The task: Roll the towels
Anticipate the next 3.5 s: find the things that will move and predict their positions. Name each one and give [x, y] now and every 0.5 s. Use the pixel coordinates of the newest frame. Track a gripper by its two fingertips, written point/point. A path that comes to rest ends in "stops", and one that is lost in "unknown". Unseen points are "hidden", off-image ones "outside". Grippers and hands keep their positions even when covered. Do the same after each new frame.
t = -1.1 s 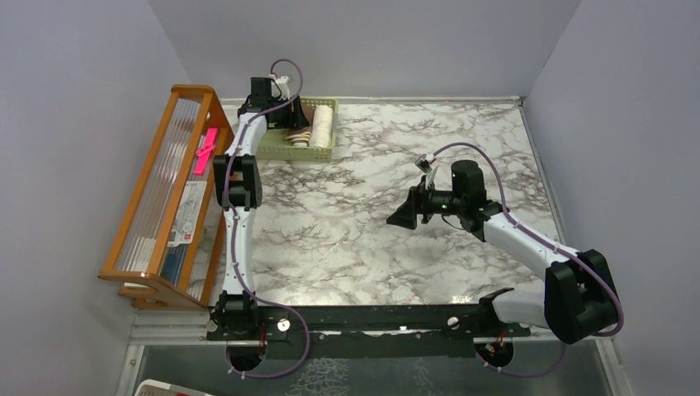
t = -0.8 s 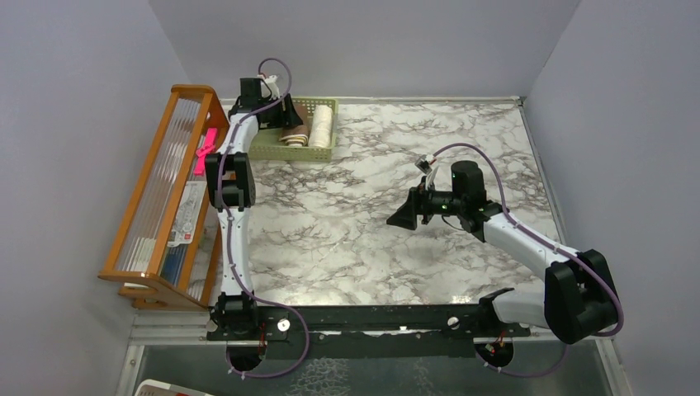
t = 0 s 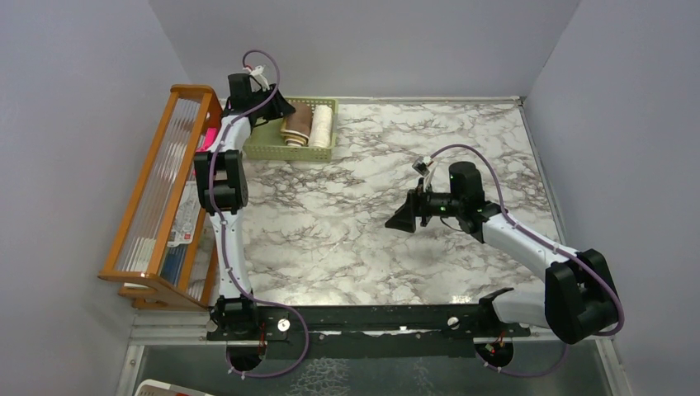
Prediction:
robot's left gripper: [287, 111]/[292, 109] [280, 117]/[281, 116] [276, 122]/[284, 120] [287, 125]/[292, 123] [289, 127]/[298, 124] [267, 109]/[287, 105] [273, 92]/[303, 95] [268, 148]/[299, 153]
robot's right gripper: [386, 224]/[394, 214] [386, 225]/[394, 215] [385, 226]/[393, 216] [384, 226]/[392, 216] [386, 230]/[393, 219] [386, 225]/[394, 214] [389, 164]/[408, 158] [418, 146]/[443, 146]

